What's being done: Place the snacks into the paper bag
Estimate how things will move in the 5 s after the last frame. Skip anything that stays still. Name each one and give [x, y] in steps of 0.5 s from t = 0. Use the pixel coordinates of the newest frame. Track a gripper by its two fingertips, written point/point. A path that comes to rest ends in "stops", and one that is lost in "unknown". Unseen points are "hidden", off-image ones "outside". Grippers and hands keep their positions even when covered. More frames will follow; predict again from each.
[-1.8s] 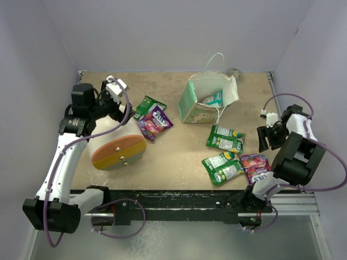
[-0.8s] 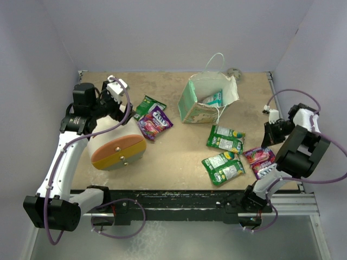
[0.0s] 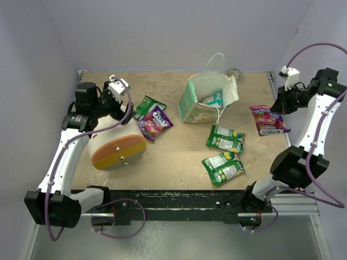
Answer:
purple Fox's candy packet: [269, 120] [255, 98] [250, 81] [233, 81] [219, 85] [217, 94] [216, 95] [214, 97] [213, 99] [211, 101] [210, 102]
robot's left gripper: [122, 99]/[136, 112] [122, 99]/[136, 112] [122, 99]/[136, 112] [123, 99]/[137, 112] [123, 99]/[137, 112] [123, 98]/[137, 111] [123, 98]/[137, 112] [123, 98]/[137, 111] [125, 97]/[138, 111] [141, 92]/[152, 107] [153, 102]/[163, 113]
robot's right gripper: [270, 109]/[270, 109] [260, 86]/[260, 86] [256, 64]/[256, 64] [232, 57]/[232, 57] [217, 77]/[217, 77] [214, 81]/[214, 81] [214, 82]/[214, 82] [215, 82]/[217, 80] [217, 92]/[223, 85] [222, 101]/[231, 92] [230, 101]/[243, 91]

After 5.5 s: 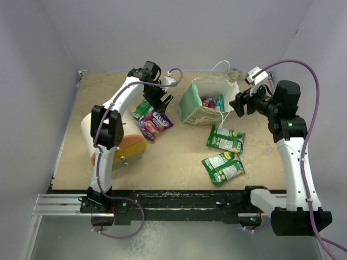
round white drawer box with orange and yellow front: [113, 139] [113, 138] [112, 137] [112, 136] [111, 134] [110, 133] [98, 129] [91, 128] stops
robot's left gripper: [155, 104]/[164, 114] [155, 104]/[164, 114] [145, 102]/[155, 113] [134, 93]/[144, 105] [151, 104]/[155, 122] [141, 126]/[141, 144] [121, 114]/[120, 134] [128, 101]/[133, 119] [146, 106]/[154, 116] [149, 114]/[156, 122] [152, 119]/[155, 123]

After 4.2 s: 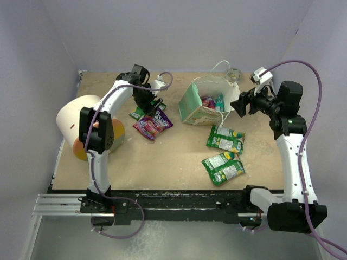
purple Fox's candy packet: [153, 123] [154, 124] [154, 127] [154, 129] [152, 124] [152, 113] [154, 105] [155, 102] [161, 100] [197, 84] [218, 84]
robot's left gripper: [147, 108]/[155, 117] [149, 115]/[156, 122] [152, 119]/[155, 122] [154, 122]/[154, 122] [151, 119]/[151, 119] [149, 112]/[149, 112] [150, 98]/[150, 98] [152, 97]/[152, 97] [148, 93]/[153, 103] [135, 84]/[147, 103] [135, 84]/[147, 103]
robot's right gripper: [231, 102]/[244, 93] [231, 102]/[245, 93] [231, 102]/[245, 93] [231, 102]/[244, 93] [219, 99]/[229, 85] [187, 100]/[192, 84] [169, 110]/[172, 95] [166, 104]/[167, 101] [167, 103]/[167, 103] [209, 84]/[209, 84] [230, 88]/[231, 88]

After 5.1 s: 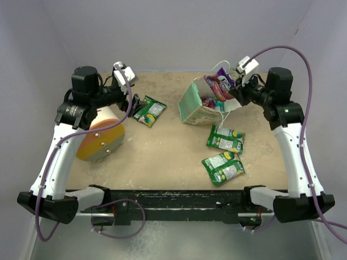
purple Fox's candy packet: [209, 104] [209, 104] hidden hidden hidden [192, 100] stops
purple Fox's candy packet: [221, 84] [213, 93] [198, 81] [198, 83] [199, 87] [200, 91] [198, 93] stops
green and cream paper bag: [208, 101] [207, 101] [203, 95] [199, 95] [196, 95] stops
robot's left gripper: [135, 85]/[147, 103] [136, 86]/[148, 105] [136, 86]/[148, 105] [137, 87]/[148, 105] [138, 87]/[149, 106] [138, 88]/[149, 106] [138, 89]/[149, 107] [135, 88]/[147, 103] [137, 93]/[149, 106] [141, 92]/[153, 102] [142, 97]/[151, 103]
robot's right gripper: [230, 90]/[231, 89] [221, 96]/[222, 96] [201, 84]/[201, 83] [200, 79]/[200, 79] [201, 83]/[201, 82] [205, 88]/[206, 87] [202, 91]/[207, 85] [200, 87]/[207, 79] [207, 95]/[215, 85] [217, 93]/[227, 83] [217, 93]/[228, 83]

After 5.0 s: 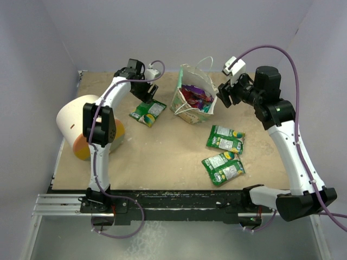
green snack packet: [148, 111] [148, 111] [150, 111] [149, 111] [145, 105] [142, 92] [141, 88] [145, 87] [159, 79] [173, 71] [193, 69]
robot's left gripper: [142, 97]/[151, 103] [142, 100]/[150, 105] [146, 104]/[151, 106] [150, 105]/[150, 105] [147, 97]/[147, 97] [144, 85]/[144, 85] [141, 77]/[141, 77] [142, 81]/[142, 81] [143, 84]/[143, 84] [133, 83]/[145, 98] [126, 81]/[140, 97]
robot's right gripper: [217, 93]/[228, 83] [219, 93]/[230, 82] [221, 95]/[232, 84] [221, 96]/[234, 84] [218, 97]/[230, 85] [199, 90]/[206, 77] [166, 85]/[171, 72] [154, 89]/[156, 84] [154, 87]/[154, 87] [170, 77]/[170, 77] [212, 57]/[213, 56]

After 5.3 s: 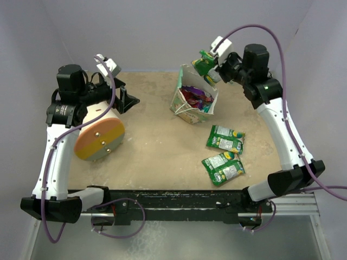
purple Fox's candy packet: [197, 95] [197, 95] [197, 101] stops
green snack packet: [207, 68] [202, 75] [198, 84] [197, 88] stops
robot's right gripper: [214, 65]/[214, 64] [208, 69]/[208, 69] [201, 79]/[202, 78] [198, 85]/[202, 78] [199, 86]/[205, 78] [223, 108]/[232, 99] [237, 129]/[247, 123] [240, 135]/[249, 133] [238, 138]/[246, 137] [237, 136]/[240, 136] [238, 131]/[238, 131]

